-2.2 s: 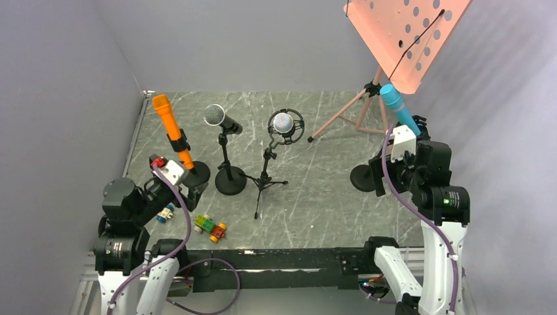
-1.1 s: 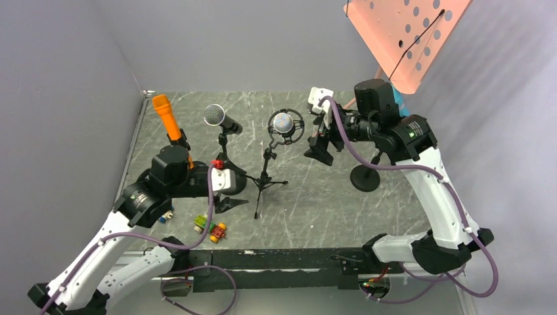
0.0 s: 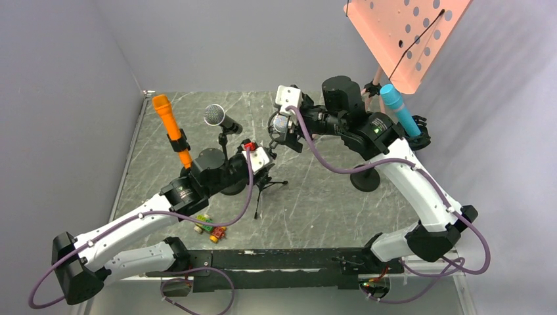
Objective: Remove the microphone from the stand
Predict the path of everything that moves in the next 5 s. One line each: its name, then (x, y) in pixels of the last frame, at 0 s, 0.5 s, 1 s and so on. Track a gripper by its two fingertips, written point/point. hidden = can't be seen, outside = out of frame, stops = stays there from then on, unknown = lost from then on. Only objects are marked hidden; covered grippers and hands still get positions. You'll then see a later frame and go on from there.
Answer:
white microphone: (281, 127) (280, 128) (272, 107) (293, 85) (304, 88) (302, 92) (298, 90) (323, 120) (358, 180) (366, 215) (376, 221)
robot's left gripper: (266, 148)/(274, 163) (272, 150)/(275, 156) (272, 149)/(275, 155) (262, 142)/(274, 170) (283, 103)/(296, 137) (312, 107)/(316, 118) (307, 105)/(311, 116) (293, 107)/(305, 136) (278, 118)/(286, 151) (275, 117)/(283, 149) (270, 115)/(279, 147)
robot's right gripper: (274, 139)/(280, 110) (274, 133)/(278, 115) (258, 112)/(264, 91) (283, 76)/(296, 52) (288, 90)/(300, 67) (288, 91)/(302, 67) (284, 103)/(297, 82) (311, 93)/(320, 82) (356, 191)/(360, 181) (374, 220)/(373, 211) (384, 230)/(380, 221)

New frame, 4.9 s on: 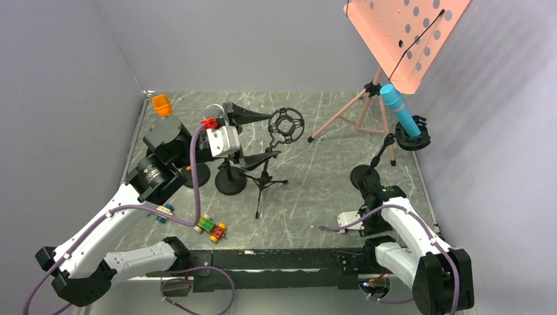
black tripod stand with ring shock mount: (274, 159) (274, 159) (274, 159) (274, 159) (276, 158) (277, 152) (277, 142) (275, 143) (275, 144) (274, 142) (271, 147)
robot's left gripper: (273, 116)/(281, 149) (266, 113)/(276, 146) (252, 135)/(261, 166) (252, 163)/(257, 188) (262, 150)/(271, 169) (276, 149)/(278, 152) (278, 127)/(281, 130) (274, 127)/(278, 129) (275, 128)/(278, 129) stops
robot's right gripper: (384, 229)/(381, 221) (385, 228)/(376, 207) (372, 209)/(368, 181) (312, 181)/(317, 153) (297, 181)/(307, 163) (290, 177)/(303, 161) (293, 164)/(306, 167) (287, 153)/(290, 159) (282, 157)/(284, 162) (280, 158)/(281, 160) (275, 164)/(276, 162)

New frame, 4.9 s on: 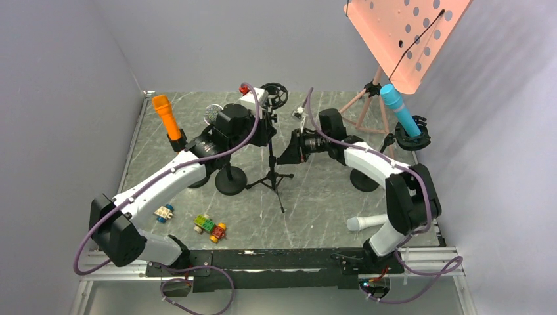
black tripod stand with ring shock mount: (272, 145) (271, 151) (272, 153) (272, 153) (270, 152) (269, 152) (269, 152) (268, 150) (270, 156) (274, 152) (280, 137)
robot's right gripper: (276, 162)/(278, 161) (277, 169)/(278, 163) (282, 177)/(282, 159) (282, 174)/(287, 163) (278, 169)/(282, 174) (276, 165)/(278, 169) (274, 162)/(275, 166) (273, 160)/(274, 162) (273, 166)/(275, 162) (281, 171)/(281, 159) (301, 165)/(306, 145)

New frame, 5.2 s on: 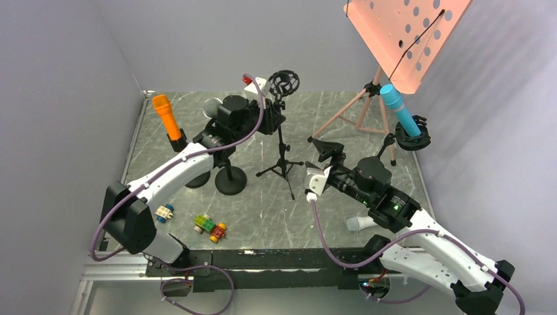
black tripod stand with ring shock mount: (282, 132) (282, 98) (282, 104) (286, 113) stops
black microphone with silver mesh head: (220, 114) (208, 115) (213, 114) (219, 114) (219, 116) (219, 116) (221, 115) (236, 124) (256, 140) (273, 117) (322, 93)
black round-base stand with clip: (230, 164) (226, 162) (228, 162) (230, 162) (230, 162) (230, 162) (230, 161) (238, 167) (255, 182) (263, 180) (268, 174)
robot's left gripper: (281, 115)/(284, 117) (285, 86)/(288, 88) (280, 81)/(301, 94) (286, 73)/(308, 91) (238, 118)/(254, 152) (206, 134)/(230, 152) (221, 133)/(228, 138) (233, 139)/(237, 143) (252, 157)/(253, 162) stops
robot's right gripper: (306, 162)/(312, 141) (313, 160)/(321, 139) (311, 160)/(319, 139) (311, 160)/(320, 138) (293, 154)/(303, 127) (268, 146)/(278, 116) (281, 150)/(292, 120) (275, 153)/(284, 124) (255, 157)/(257, 130) (252, 119)/(254, 111) (308, 123)/(314, 111)

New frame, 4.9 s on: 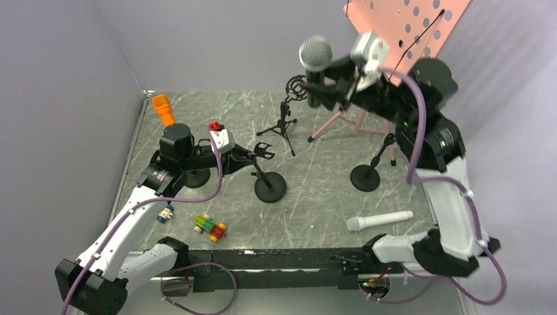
white microphone: (379, 220) (379, 220) (379, 220) (380, 221) (380, 224) (385, 234) (388, 241) stops
black microphone with silver mesh head: (315, 68) (338, 155) (354, 194) (363, 199) (369, 206) (373, 207) (377, 208) stops
black round-base stand with clip: (268, 175) (267, 173) (262, 174) (257, 175) stops
robot's left gripper: (253, 155)/(254, 160) (253, 149)/(255, 154) (254, 148)/(256, 153) (254, 148)/(255, 153) (253, 148)/(255, 153) (252, 144)/(255, 153) (251, 143)/(255, 152) (250, 140)/(256, 153) (241, 143)/(247, 160) (233, 158)/(239, 177) (239, 159)/(245, 178)
robot's right gripper: (301, 80)/(307, 67) (335, 190)/(337, 179) (358, 206)/(359, 197) (371, 204)/(372, 195) (372, 213)/(371, 204) (378, 214)/(376, 206) (385, 219)/(382, 209) (394, 222)/(385, 197) (383, 210)/(376, 182) (334, 179)/(332, 148) (268, 141)/(268, 111)

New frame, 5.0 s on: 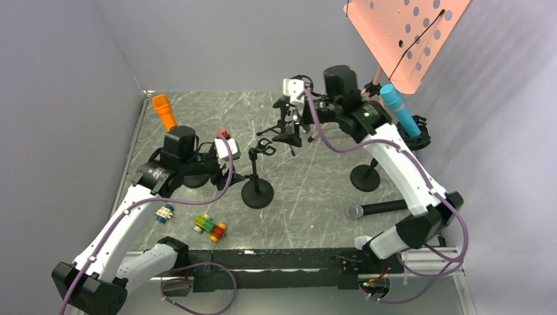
black round-base stand with clip: (258, 176) (258, 176) (258, 176) (258, 177) (258, 178) (258, 179) (258, 179) (258, 179) (261, 179) (268, 172) (267, 159)
robot's left gripper: (239, 158)/(245, 177) (240, 155)/(249, 170) (249, 149)/(256, 163) (249, 151)/(256, 165) (236, 162)/(242, 176) (240, 166)/(244, 176) (243, 171)/(245, 179) (247, 177)/(248, 181) (251, 176)/(252, 178) (259, 170)/(259, 170) (261, 166)/(264, 160)
robot's right gripper: (271, 139)/(272, 109) (248, 149)/(244, 123) (249, 153)/(244, 132) (246, 151)/(243, 130) (250, 154)/(247, 129) (257, 163)/(251, 141) (248, 162)/(245, 155) (248, 162)/(246, 155) (252, 161)/(250, 155) (257, 159)/(255, 152) (257, 157)/(256, 151)

